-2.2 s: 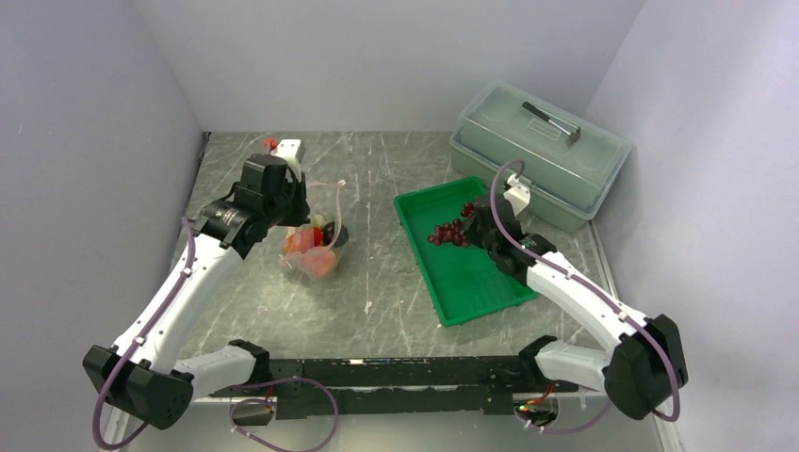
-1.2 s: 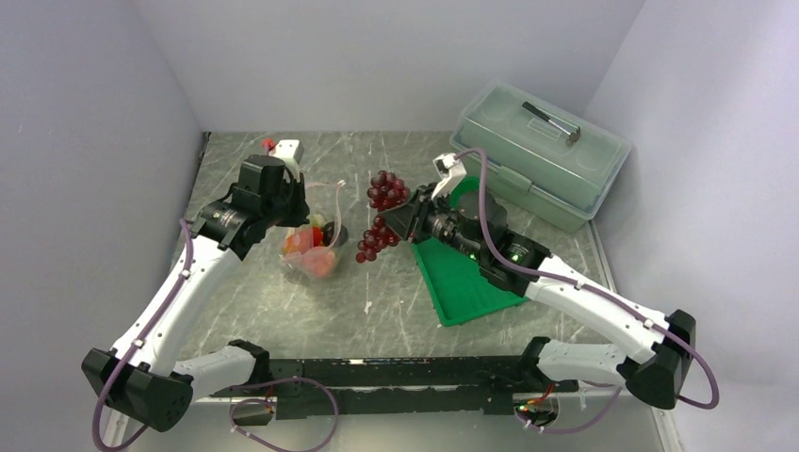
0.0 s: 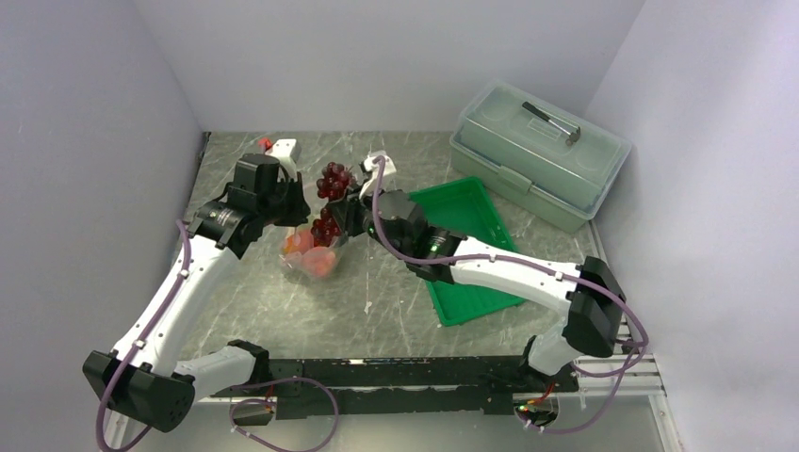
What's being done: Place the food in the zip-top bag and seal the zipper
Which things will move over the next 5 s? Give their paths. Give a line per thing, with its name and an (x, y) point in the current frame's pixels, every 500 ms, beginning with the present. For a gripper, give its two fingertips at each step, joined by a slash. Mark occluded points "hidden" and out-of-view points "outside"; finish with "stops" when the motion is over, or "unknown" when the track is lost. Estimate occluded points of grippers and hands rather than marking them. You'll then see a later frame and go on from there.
bunch of red grapes: (332, 204) (321, 213) (312, 223) (313, 230) (315, 236) stops
robot's right gripper: (329, 205)/(334, 203) (315, 223)/(320, 221) (312, 231)/(317, 228) (316, 239)/(321, 237) (320, 240)/(325, 237) (327, 245)/(329, 244) (309, 264)/(322, 255) (317, 259)/(337, 248) (339, 250)/(358, 245) (340, 256)/(356, 255) (333, 260)/(346, 260)

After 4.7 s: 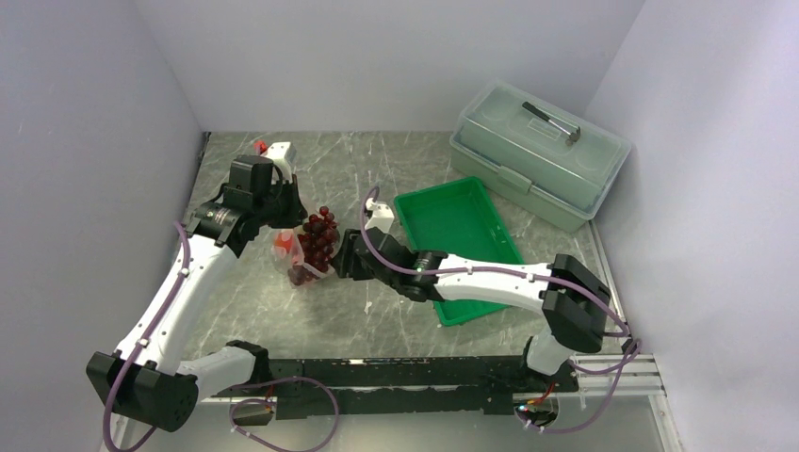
bunch of red grapes: (320, 238) (318, 238) (316, 240) (318, 238) (321, 236) (328, 234) (340, 231) (334, 226) (332, 219) (338, 240) (348, 251)
clear zip-top bag with food: (307, 247) (305, 246) (303, 245) (306, 241) (308, 237) (316, 233) (327, 227) (324, 219) (321, 212) (330, 229) (338, 242)
robot's left gripper: (306, 213)/(306, 213) (306, 213)/(306, 213) (306, 213)/(306, 213) (306, 213)/(306, 213) (306, 213)/(306, 213) (306, 210)/(306, 210) (306, 196)/(306, 196) (318, 201)/(318, 201) (316, 179)/(316, 179) (328, 221)/(328, 221) (337, 226)/(337, 226)
robot's right gripper: (333, 261)/(348, 260) (330, 257)/(342, 258) (325, 260)/(335, 261) (321, 260)/(327, 261) (328, 259)/(328, 259) (355, 238)/(355, 238) (365, 227)/(365, 227) (354, 220)/(354, 220) (350, 212)/(350, 212) (357, 232)/(357, 232) (366, 233)/(387, 228)

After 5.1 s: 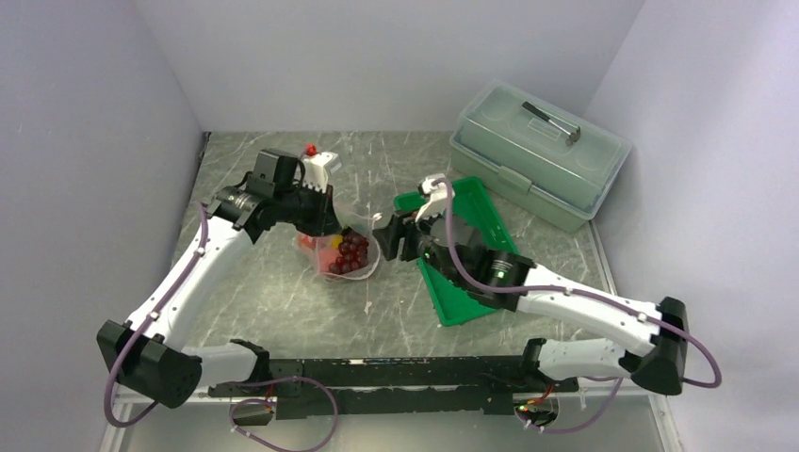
bunch of red grapes: (351, 252) (353, 272) (355, 293) (353, 310) (347, 320) (347, 327) (355, 329) (359, 330) (363, 330) (359, 334) (356, 330)
clear zip-top bag with food: (340, 245) (342, 264) (344, 283) (346, 297) (346, 306) (346, 311) (347, 311) (350, 313) (356, 318) (356, 322) (350, 319)
robot's left gripper: (341, 230)/(341, 230) (348, 246)/(348, 246) (344, 256)/(344, 256) (345, 270)/(345, 270) (349, 277)/(349, 277) (350, 278)/(350, 278) (346, 274)/(347, 274) (331, 260)/(340, 276) (341, 258)/(345, 288) (353, 249)/(355, 279) (361, 252)/(361, 272)
robot's right gripper: (375, 230)/(397, 223) (396, 256)/(418, 230) (395, 285)/(404, 248) (384, 298)/(386, 259) (373, 305)/(371, 276) (366, 292)/(366, 292) (373, 288)/(373, 288) (377, 288)/(377, 287) (371, 293)/(371, 293) (362, 290)/(362, 290) (359, 290)/(359, 290)

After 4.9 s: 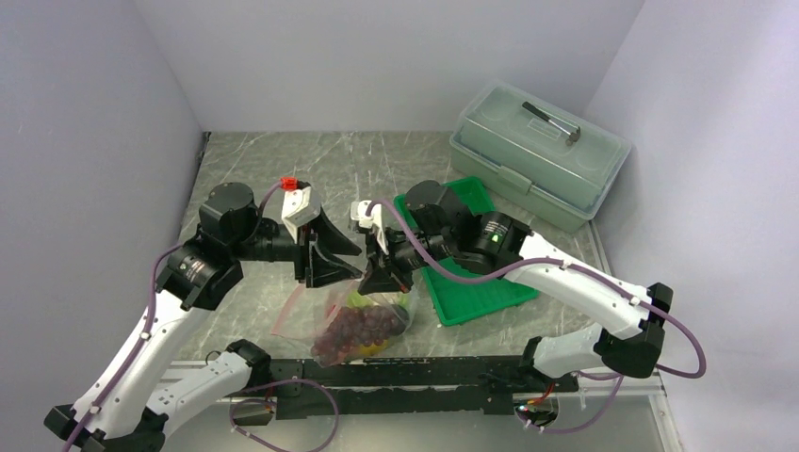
bunch of red grapes: (356, 330) (355, 329) (354, 328) (353, 327) (367, 315) (381, 297) (397, 279) (404, 267) (410, 256) (398, 256) (388, 268)
clear zip-top bag with food: (350, 320) (350, 318) (350, 316) (350, 315) (362, 306) (376, 287) (390, 267) (396, 257) (402, 248) (396, 249) (389, 260)
robot's left gripper: (361, 251)/(361, 272) (362, 260)/(362, 273) (362, 269)/(362, 271) (362, 270)/(362, 270) (359, 270)/(359, 270) (353, 273)/(353, 273) (343, 271)/(343, 271) (329, 275)/(329, 275) (325, 268)/(326, 269) (315, 236)/(331, 264) (327, 205)/(348, 244)
robot's right gripper: (359, 290)/(359, 290) (359, 287)/(359, 287) (359, 285)/(359, 285) (359, 284)/(359, 284) (373, 269)/(373, 268) (393, 249)/(393, 249) (414, 224)/(414, 224) (430, 203)/(431, 203) (431, 200)/(431, 200) (418, 206)/(418, 205) (406, 223)/(406, 223)

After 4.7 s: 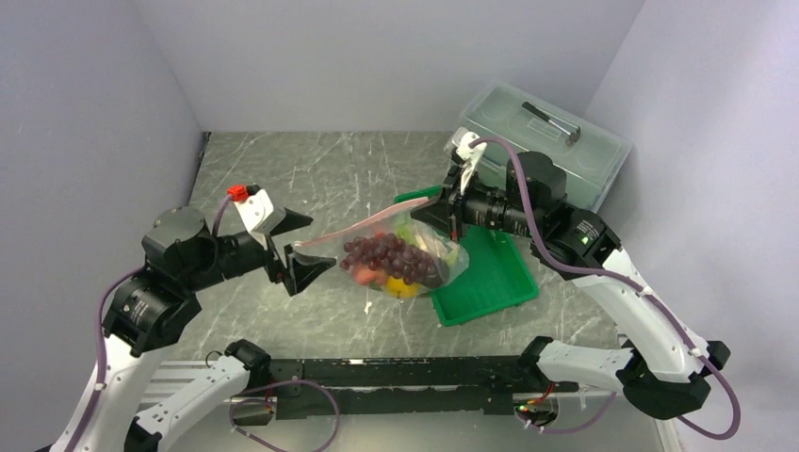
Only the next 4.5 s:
bunch of red grapes: (391, 258) (387, 273) (381, 274) (377, 270) (364, 256) (348, 224) (338, 203) (342, 213) (359, 247) (366, 260)
clear zip-top bag with food: (392, 251) (387, 264) (382, 264) (381, 261) (369, 251) (341, 222) (327, 206) (338, 216) (361, 246) (365, 256)
robot's left gripper: (314, 220)/(336, 258) (338, 204)/(356, 244) (357, 225)/(364, 259) (362, 244)/(362, 246) (353, 226)/(353, 226) (324, 190)/(324, 190) (315, 167)/(315, 167) (339, 188)/(339, 188) (358, 236)/(367, 242) (363, 251)/(376, 260)
robot's right gripper: (412, 212)/(412, 211) (403, 227)/(403, 227) (399, 227)/(399, 227) (396, 225)/(396, 225) (397, 223)/(405, 210) (419, 211)/(438, 194) (428, 217)/(448, 200) (431, 222)/(452, 204) (434, 233)/(457, 215) (435, 241)/(460, 225)

